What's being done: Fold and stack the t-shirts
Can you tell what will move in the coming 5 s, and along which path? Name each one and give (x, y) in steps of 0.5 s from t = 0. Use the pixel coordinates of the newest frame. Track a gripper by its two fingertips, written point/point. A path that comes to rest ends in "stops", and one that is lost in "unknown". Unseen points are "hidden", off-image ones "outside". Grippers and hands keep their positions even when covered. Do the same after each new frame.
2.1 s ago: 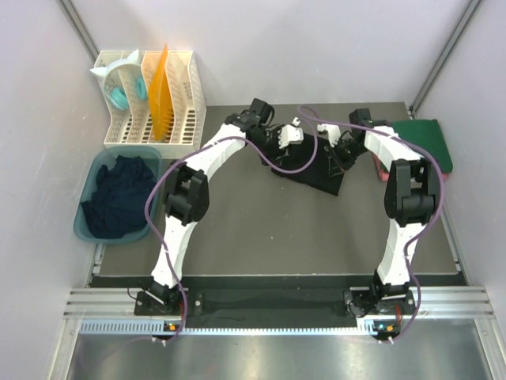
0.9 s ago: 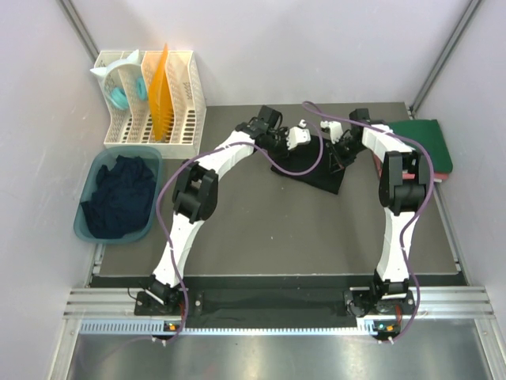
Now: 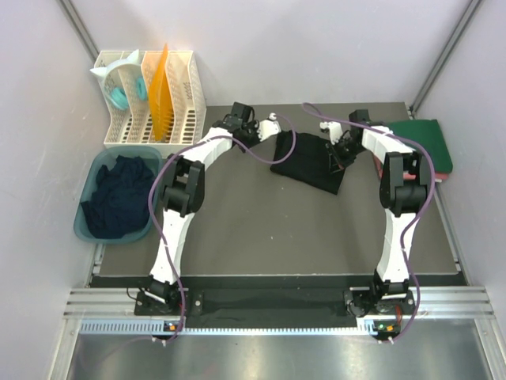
robot's left gripper: (253, 144)/(254, 146) (273, 135)/(275, 141) (265, 169)/(267, 178) (271, 157)/(274, 172) (276, 167)/(276, 168) (273, 168)/(273, 168) (263, 163)/(264, 167) (240, 153)/(242, 158) (244, 128)/(250, 138) (284, 141)/(282, 166) (289, 112)/(288, 134)
robot's right gripper: (330, 172)/(330, 172) (330, 172)/(330, 172) (330, 172)/(330, 172) (330, 172)/(330, 172) (330, 172)/(330, 172) (330, 172)/(330, 172) (326, 172)/(326, 172) (327, 172)/(328, 171) (327, 165)/(342, 150) (354, 167)/(372, 145) (381, 173)/(402, 149)

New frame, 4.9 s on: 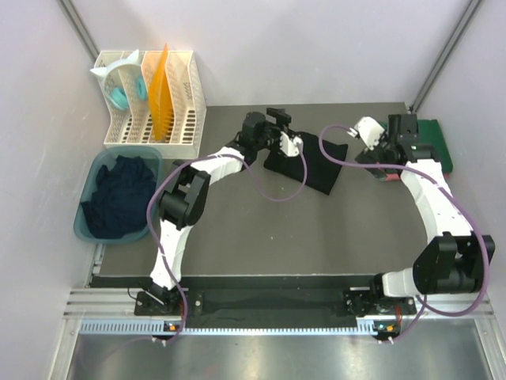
black t-shirt: (306, 160) (306, 160) (299, 159) (287, 157) (286, 156) (285, 156) (285, 156) (286, 157) (303, 157) (358, 135) (395, 98)
robot's left gripper: (286, 111)/(285, 135) (298, 126)/(295, 143) (284, 124)/(281, 138) (247, 115)/(247, 132) (210, 69)/(226, 85) (117, 101)/(139, 109) (125, 111)/(147, 119) (123, 95)/(150, 104) (130, 83)/(160, 94) (148, 89)/(176, 102) (158, 86)/(185, 100)
robot's right gripper: (379, 170)/(401, 147) (382, 177)/(403, 154) (382, 176)/(402, 153) (371, 170)/(391, 148) (320, 184)/(330, 158) (284, 195)/(288, 170) (275, 179)/(279, 158) (283, 172)/(283, 170) (299, 154)/(299, 152) (368, 116)/(368, 114) (401, 76)/(401, 74)

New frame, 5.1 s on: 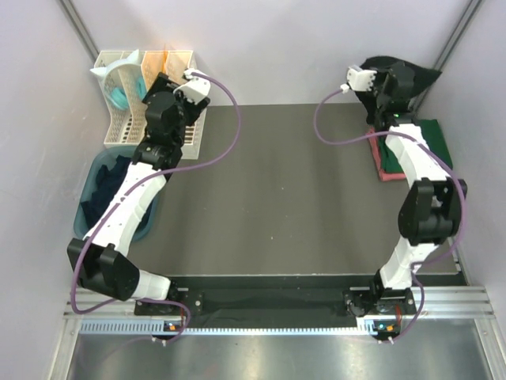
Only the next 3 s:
black t-shirt: (395, 84) (413, 108) (419, 134) (415, 146) stops
robot's left gripper: (159, 85)/(186, 99) (160, 85)/(187, 100) (173, 84)/(196, 102) (177, 80)/(200, 99) (178, 85)/(200, 105) (209, 144)/(229, 163) (202, 152)/(224, 168)
robot's right gripper: (400, 66)/(400, 64) (424, 76)/(424, 75) (422, 142)/(422, 140) (406, 185)/(415, 160) (379, 180)/(392, 152) (345, 165)/(366, 142) (340, 156)/(364, 134)

